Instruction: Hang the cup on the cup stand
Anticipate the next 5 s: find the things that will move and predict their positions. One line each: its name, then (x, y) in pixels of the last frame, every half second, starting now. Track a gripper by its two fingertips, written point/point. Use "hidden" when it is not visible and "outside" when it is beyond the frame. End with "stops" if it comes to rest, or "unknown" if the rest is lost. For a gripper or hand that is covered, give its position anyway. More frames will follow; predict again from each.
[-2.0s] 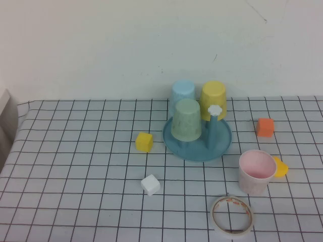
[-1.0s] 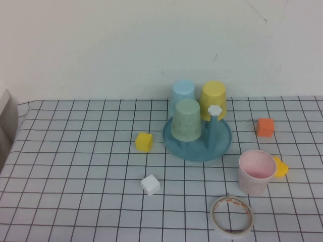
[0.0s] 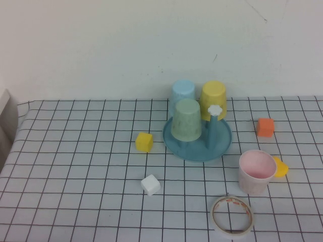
pink cup: (256, 171) (256, 171) (256, 171) (256, 171) (256, 171) (256, 171) (256, 171) (255, 171) (254, 171) (243, 146) (217, 84)
robot's left gripper: outside outside outside outside outside (30, 231)/(30, 231) (38, 228)/(38, 228) (37, 221)/(37, 222) (37, 218)/(37, 218) (35, 188)/(35, 188) (67, 146)/(67, 146)
robot's right gripper: outside outside outside outside outside outside (309, 173)/(320, 169) (260, 158)/(275, 148) (258, 165)/(267, 159) (258, 141)/(258, 141) (253, 13)/(254, 12)

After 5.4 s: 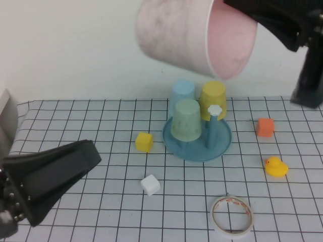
pink cup: (196, 34) (159, 76) (126, 100) (102, 85) (81, 113) (84, 116) (81, 112) (104, 91) (128, 70) (151, 49) (189, 70)
robot's left gripper: (91, 144)/(94, 145) (78, 104)/(69, 72) (58, 82)/(40, 34) (73, 87)/(64, 42) (90, 97)/(90, 61) (84, 92)/(88, 63) (72, 85)/(81, 60) (41, 15)/(67, 9) outside/(99, 0) (163, 5)/(188, 32) (225, 50)/(243, 76)
robot's right gripper: outside (181, 43)/(181, 40) (132, 78)/(132, 76) (102, 59)/(102, 56) (77, 92)/(76, 90) (87, 101)/(82, 78) (99, 114)/(92, 76) (189, 171)/(201, 128) (305, 180)/(305, 179) outside outside

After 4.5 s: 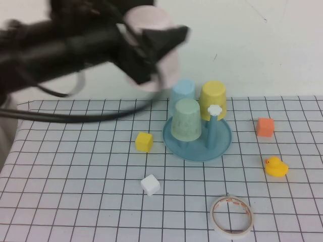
pink cup: (151, 49) (189, 70) (219, 88) (218, 95) (218, 105) (217, 122) stops
robot's left gripper: (163, 5)/(188, 32) (225, 50)/(243, 76) (225, 59)/(244, 75) (224, 65)/(243, 79) (225, 81)/(243, 94) (222, 85)/(241, 96) (218, 78)/(239, 88) outside outside outside outside

